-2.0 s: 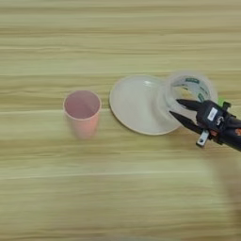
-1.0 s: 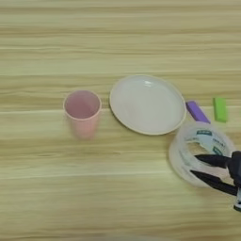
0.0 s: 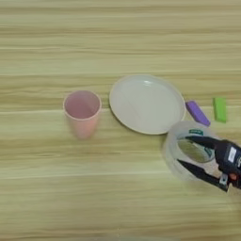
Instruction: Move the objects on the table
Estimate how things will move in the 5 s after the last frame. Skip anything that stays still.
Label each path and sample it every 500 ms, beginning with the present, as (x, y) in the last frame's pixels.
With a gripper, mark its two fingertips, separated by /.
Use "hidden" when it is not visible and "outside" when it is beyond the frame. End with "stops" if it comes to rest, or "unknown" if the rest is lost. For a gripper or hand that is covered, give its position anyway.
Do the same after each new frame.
green block: (220, 110) (220, 110) (220, 109) (220, 109) (220, 108) (221, 108) (222, 108) (222, 107) (217, 98) (195, 72) (161, 75)
black robot gripper: (177, 159)/(185, 137) (189, 119)/(211, 96) (213, 97)/(239, 86) (211, 105)/(239, 95) (209, 111)/(239, 102) (212, 110)/(236, 104) (215, 110)/(231, 106) (216, 108)/(228, 106) (211, 99)/(223, 97) (189, 74)/(200, 69) (156, 78)/(166, 72)

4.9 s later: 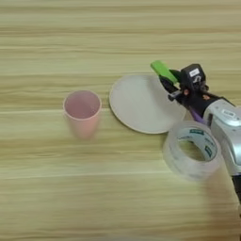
clear tape roll: (194, 151) (194, 151) (194, 151) (194, 151) (194, 151) (194, 151) (194, 151) (194, 151) (197, 151) (209, 145) (221, 145)
green block: (164, 73) (148, 86) (145, 93) (144, 100) stops
black robot gripper: (159, 75)/(169, 70) (144, 89)/(153, 83) (141, 96)/(149, 89) (137, 99)/(152, 89) (176, 90)/(204, 77) (203, 104)/(238, 86) (204, 124)/(237, 106) (196, 135)/(226, 113) (196, 133)/(226, 110) (208, 128)/(236, 116) (223, 130)/(239, 121)

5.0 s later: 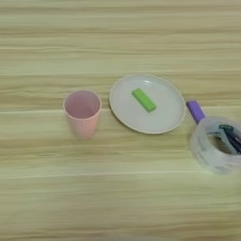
clear tape roll: (221, 145) (228, 134) (234, 123) (239, 111) (239, 108) (239, 106) stops
black robot gripper: (223, 130)/(239, 121) (226, 120)/(239, 112) (229, 110)/(239, 103) (232, 101)/(239, 94) (229, 96)/(239, 88) (220, 95)/(239, 82) (201, 104)/(235, 86) (188, 118)/(222, 101) (186, 123)/(218, 107) (186, 124)/(217, 111) (185, 123)/(215, 112)

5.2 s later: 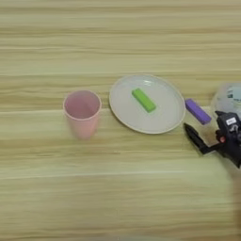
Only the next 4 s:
purple block: (198, 111) (198, 111) (198, 111) (198, 112) (197, 112) (196, 110) (183, 102) (171, 95) (164, 90)
black robot gripper: (184, 123)/(215, 111) (183, 120)/(212, 109) (182, 118)/(210, 107) (184, 117)/(204, 108) (188, 115)/(201, 110) (190, 112)/(201, 109) (178, 105)/(189, 101) (166, 97)/(177, 93) (159, 93)/(169, 88)

